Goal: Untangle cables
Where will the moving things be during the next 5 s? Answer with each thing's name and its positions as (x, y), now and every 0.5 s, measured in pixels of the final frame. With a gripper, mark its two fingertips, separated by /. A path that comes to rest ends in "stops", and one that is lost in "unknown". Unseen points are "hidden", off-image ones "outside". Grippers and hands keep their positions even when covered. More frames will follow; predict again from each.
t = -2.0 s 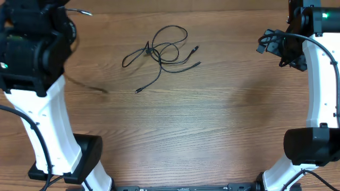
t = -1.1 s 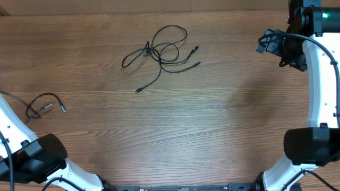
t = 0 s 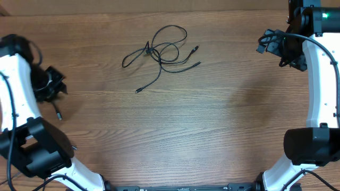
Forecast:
long black cable with silver plugs: (32, 141) (32, 141) (32, 141) (32, 141) (32, 141) (32, 141) (30, 136) (32, 90) (38, 77) stops
robot's left gripper: (66, 97)/(68, 94) (110, 65)/(130, 56) (105, 75)/(128, 69) (66, 112)/(80, 93) (57, 134)/(66, 116) (46, 149)/(51, 134) (50, 119)/(50, 119) (36, 60)/(36, 56) (49, 46)/(47, 27) (89, 31)/(107, 18) (126, 42)/(148, 53)

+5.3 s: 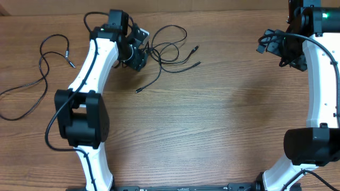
black USB cable: (156, 56) (155, 55) (171, 35) (180, 24) (145, 10) (99, 41) (53, 72) (56, 76) (60, 81) stops
short thin black USB cable: (173, 57) (172, 56) (181, 55) (179, 75) stops
robot's left gripper: (131, 58)/(144, 64) (142, 55)/(142, 55) (167, 4)/(167, 4) outside outside (48, 2)/(48, 2) (24, 33)/(48, 18) (71, 40)/(71, 40) (126, 68)/(140, 62) (159, 73)/(177, 71) (174, 77)/(183, 76)

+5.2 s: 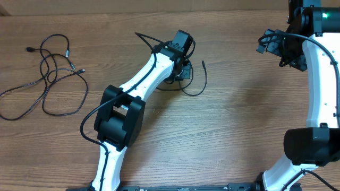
short thin black USB cable: (179, 75) (173, 59) (98, 52) (80, 65) (61, 79) (57, 82) stops
robot's left gripper: (179, 75)/(179, 75) (157, 30)/(158, 30) (53, 1)/(53, 1) (19, 34)/(52, 15) (58, 49)/(90, 33) (60, 48)/(92, 33) (52, 49)/(85, 31) (81, 52)/(107, 39) (92, 82)/(115, 75) (91, 102)/(113, 97) (92, 114)/(112, 106)

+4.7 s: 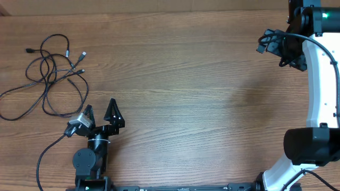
robot's left gripper: (91, 106)/(112, 100) (89, 116)/(111, 108) stops
robot's right gripper: (262, 52)/(290, 64) (262, 52)/(290, 64) (262, 52)/(290, 64) (262, 52)/(290, 64) (259, 51)/(288, 62) (266, 51)/(301, 63) (295, 69)/(335, 81) (300, 95)/(335, 100) (281, 102)/(311, 99) (257, 101)/(281, 102) (250, 104)/(273, 107)

